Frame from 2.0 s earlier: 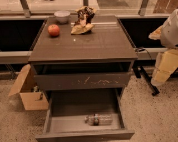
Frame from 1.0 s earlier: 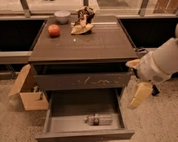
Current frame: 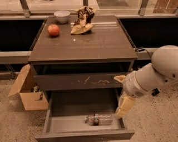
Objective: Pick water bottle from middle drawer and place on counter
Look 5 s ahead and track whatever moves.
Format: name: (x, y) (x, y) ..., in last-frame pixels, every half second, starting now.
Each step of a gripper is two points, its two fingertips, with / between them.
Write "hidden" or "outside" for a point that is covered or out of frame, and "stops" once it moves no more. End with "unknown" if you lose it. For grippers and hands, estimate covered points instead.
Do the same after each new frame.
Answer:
clear plastic water bottle: (99, 120) (99, 120) (99, 120) (99, 120) (99, 120) (99, 120) (99, 120) (101, 114) (104, 108) (106, 103) (106, 102)
robot gripper: (114, 78)/(116, 117) (109, 87)/(112, 123) (105, 92)/(107, 124) (102, 96)/(104, 125) (100, 100)/(102, 125) (98, 103)/(100, 125) (97, 106)/(98, 125) (99, 104)/(99, 119) (101, 101)/(101, 114) (104, 98)/(104, 110) (103, 96)/(104, 108)

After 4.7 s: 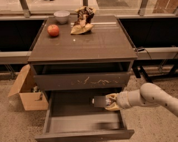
clear plastic water bottle: (107, 102) (105, 102) (103, 100) (101, 96) (99, 93) (89, 72) (79, 51) (77, 48) (73, 42) (69, 34) (66, 30)
robot gripper: (105, 96)/(105, 109) (102, 95)/(104, 108) (100, 92)/(104, 106) (98, 87)/(104, 104) (96, 84)/(102, 100) (86, 63)/(93, 79) (76, 41)/(83, 58) (75, 39)/(82, 55) (71, 33)/(78, 49) (68, 25)/(74, 40) (65, 22)/(71, 37)

